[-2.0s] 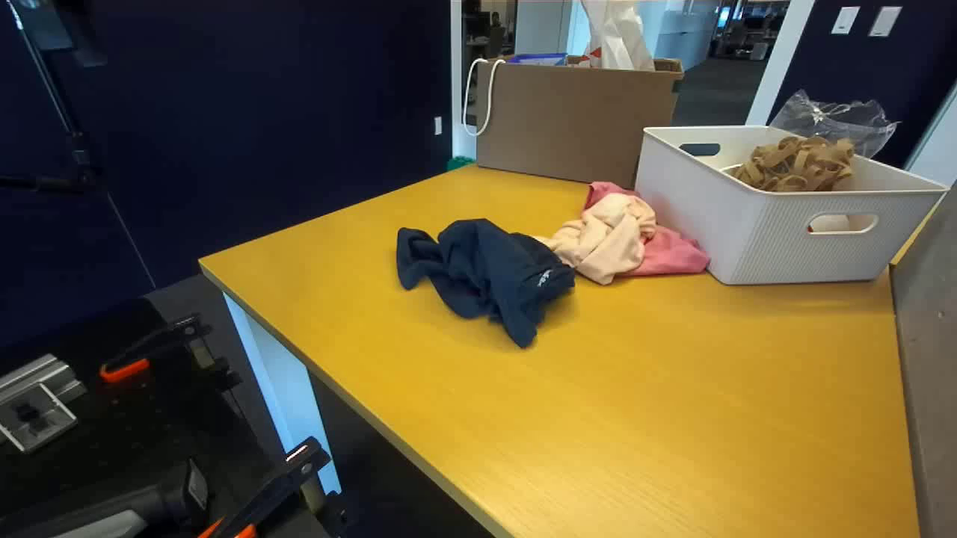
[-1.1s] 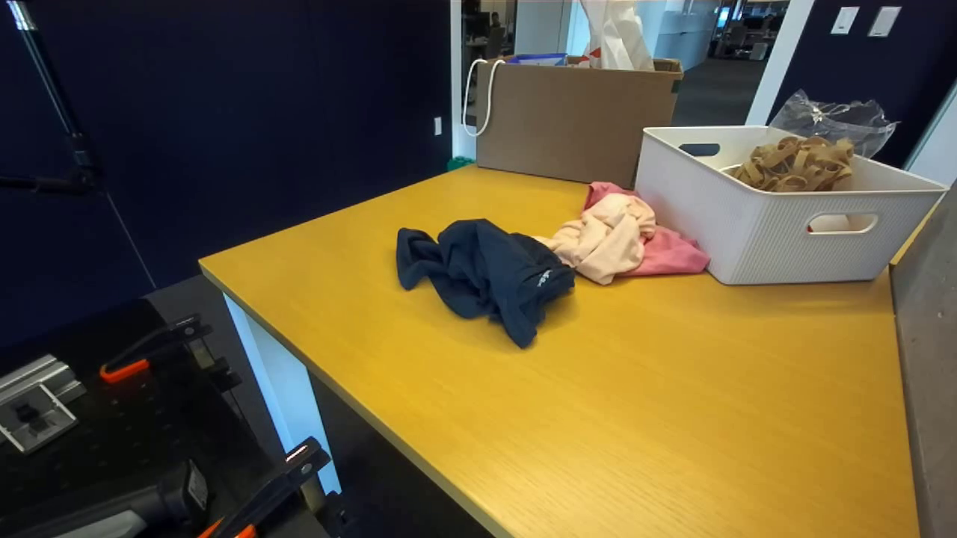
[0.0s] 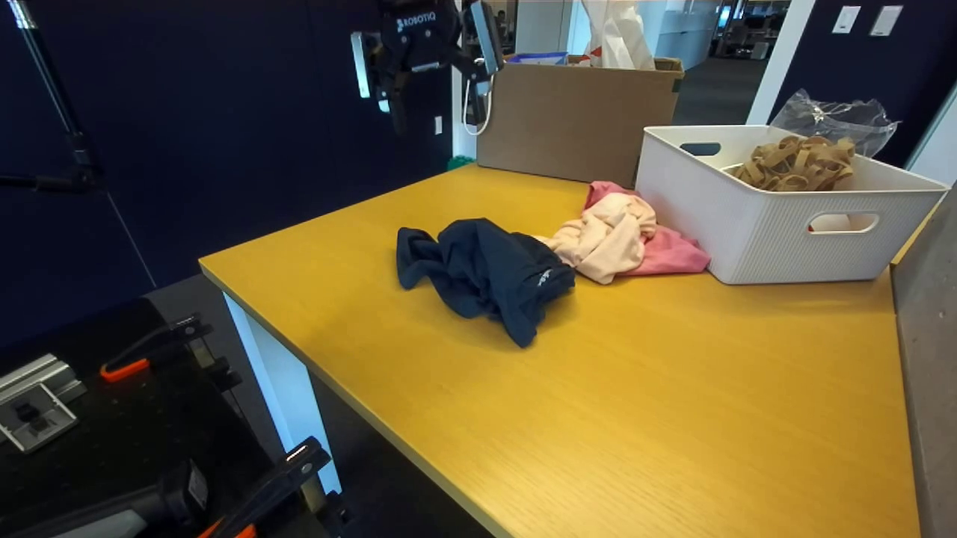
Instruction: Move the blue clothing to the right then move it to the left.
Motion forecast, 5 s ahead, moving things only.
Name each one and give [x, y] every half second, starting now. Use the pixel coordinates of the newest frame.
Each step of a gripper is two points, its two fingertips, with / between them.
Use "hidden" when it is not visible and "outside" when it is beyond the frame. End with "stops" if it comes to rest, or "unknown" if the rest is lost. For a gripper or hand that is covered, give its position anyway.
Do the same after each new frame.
navy blue garment: [489, 272] [489, 272] [489, 272] [489, 271] [490, 266] [507, 246] [540, 235] [569, 245] [565, 262] stops
gripper: [479, 118]/[407, 130] [487, 195]/[420, 200] [495, 238]/[433, 245] [506, 239]/[461, 250] [507, 239]/[497, 241] [538, 164]/[533, 166] [612, 123]/[608, 127] [641, 136]/[623, 150] [609, 102]/[561, 134] [500, 93]/[443, 107] [476, 123]/[416, 129]

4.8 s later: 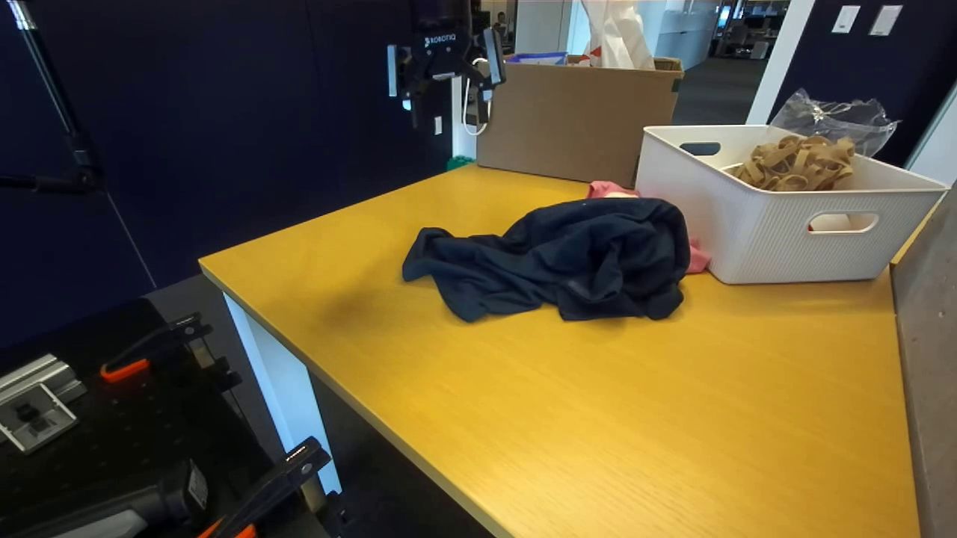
navy blue garment: [565, 262] [565, 262] [565, 262] [565, 262] [565, 262] [565, 262] [565, 262] [562, 262] [535, 262] [484, 256] [458, 252]
pink cloth: [648, 239] [648, 239] [648, 239] [648, 239] [648, 239] [648, 239] [648, 239] [648, 239] [644, 239] [635, 239] [627, 239]
gripper: [484, 122]/[424, 129] [460, 136]/[400, 141] [391, 228]/[329, 231] [418, 220]/[349, 228] [453, 233]/[392, 244] [466, 242]/[414, 255] [472, 258]/[427, 271] [462, 274]/[436, 282] [409, 263]/[407, 264] [357, 250]/[357, 250] [341, 246]/[329, 250]

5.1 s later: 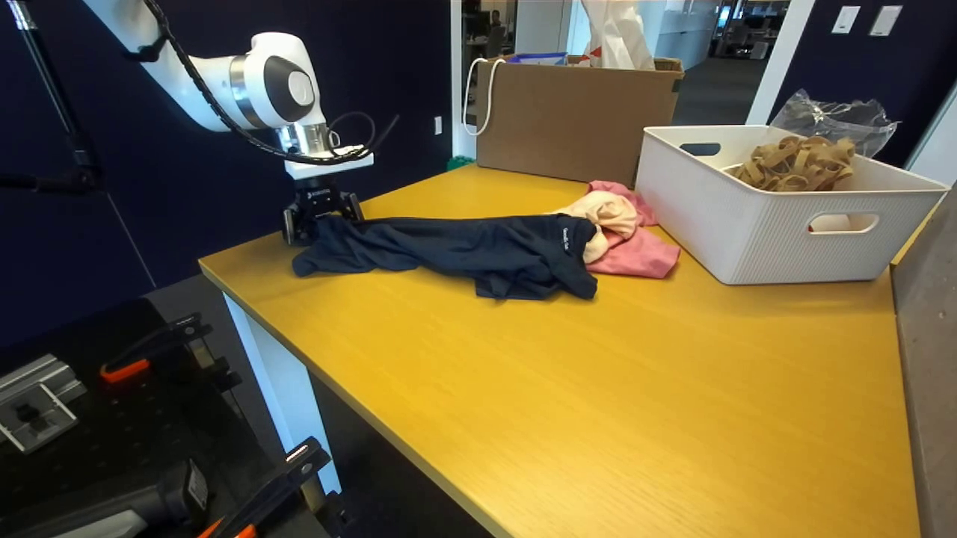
gripper: [340, 247]/[324, 251] [322, 217]/[278, 230] [373, 159]/[319, 174] [400, 134]/[335, 145] [420, 133]/[351, 140] [457, 111]/[386, 115] [559, 104]/[485, 105] [607, 117]/[539, 113] [622, 158]/[558, 150] [600, 198]/[543, 190] [594, 213]/[538, 206]

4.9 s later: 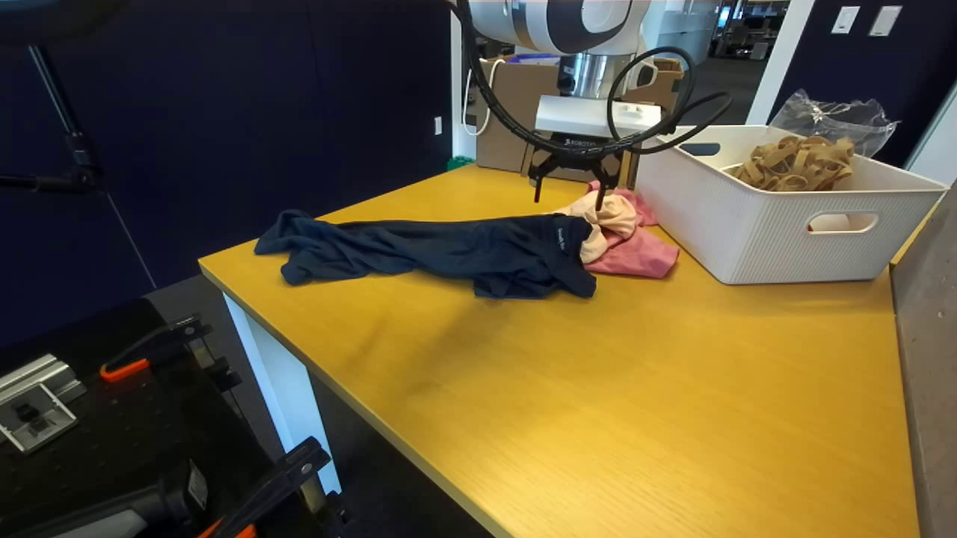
navy blue garment: [443, 251] [443, 251] [443, 252] [443, 252] [444, 249] [445, 243] [443, 235] [440, 228] [437, 221] [441, 226] [447, 233]
gripper: [595, 211]/[540, 203] [586, 225]/[532, 217] [569, 242]/[535, 237] [548, 249]/[544, 248] [545, 229]/[541, 229] [520, 185]/[517, 184] [485, 150]/[481, 150] [451, 117]/[447, 117] [486, 114]/[482, 114] [524, 154]/[519, 155] [526, 159]/[522, 160]

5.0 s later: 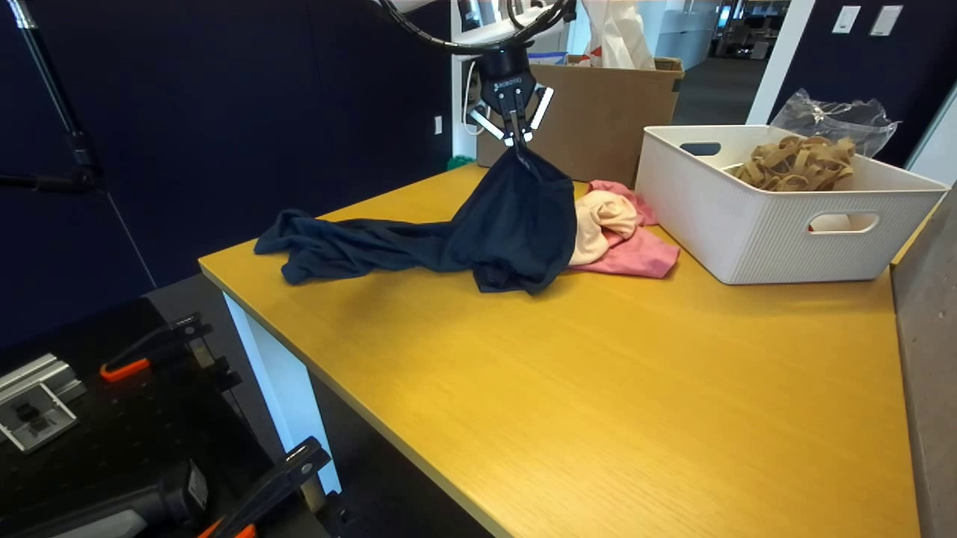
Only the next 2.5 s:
navy blue garment: [447, 233] [438, 231] [430, 229] [421, 228] [411, 234] [402, 239]
gripper: [526, 159]/[522, 160] [489, 143]/[486, 143] [459, 156]/[456, 157] [461, 143]/[458, 144] [474, 123]/[461, 127] [497, 119]/[459, 129]

